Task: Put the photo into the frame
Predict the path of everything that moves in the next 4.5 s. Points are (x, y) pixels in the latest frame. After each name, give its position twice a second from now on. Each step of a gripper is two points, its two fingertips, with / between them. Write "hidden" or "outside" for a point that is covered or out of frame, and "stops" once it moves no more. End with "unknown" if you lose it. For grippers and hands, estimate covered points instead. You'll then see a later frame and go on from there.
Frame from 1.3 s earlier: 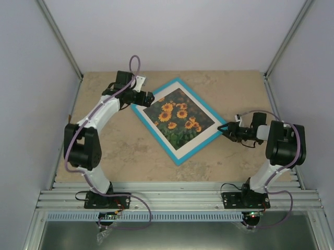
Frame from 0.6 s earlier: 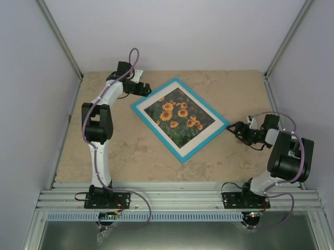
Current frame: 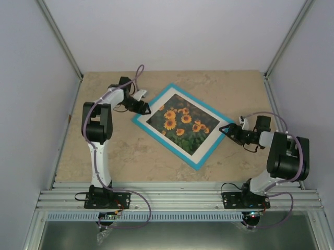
blue picture frame with sunflower photo: (184, 123) (181, 120) (178, 118) (177, 119) (176, 121) (176, 122) (178, 123) (181, 124) stops
robot's left gripper: (143, 111)/(150, 113) (140, 141)/(146, 148) (139, 109)/(146, 116) (141, 102)/(150, 106) (139, 127)/(145, 133) (140, 137)/(147, 142) (141, 132)/(148, 138) (147, 140)/(152, 146) (124, 94)/(138, 100) (106, 99)/(121, 97)
robot's right gripper: (220, 129)/(228, 136) (208, 103)/(216, 105) (211, 104)/(221, 105) (208, 134)/(216, 136) (205, 117)/(211, 120) (203, 116)/(210, 118) (205, 123)/(212, 124) (205, 125)/(213, 125) (222, 113)/(233, 113) (242, 107)/(257, 103)

